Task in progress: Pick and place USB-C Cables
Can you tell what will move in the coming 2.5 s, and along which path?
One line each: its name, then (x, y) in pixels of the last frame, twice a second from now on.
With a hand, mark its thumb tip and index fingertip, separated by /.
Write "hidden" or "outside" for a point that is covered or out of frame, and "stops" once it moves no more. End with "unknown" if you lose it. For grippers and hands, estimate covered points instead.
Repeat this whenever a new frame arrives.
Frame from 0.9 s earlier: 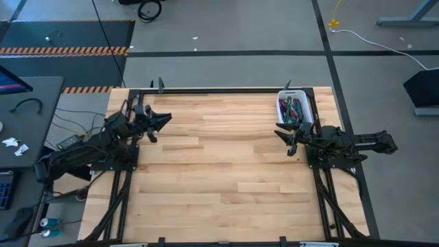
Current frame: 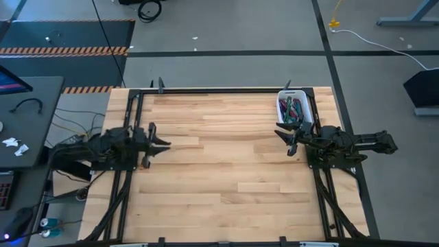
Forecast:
human hand: outside outside (0, 211)/(8, 202) (0, 221)/(4, 207) stops

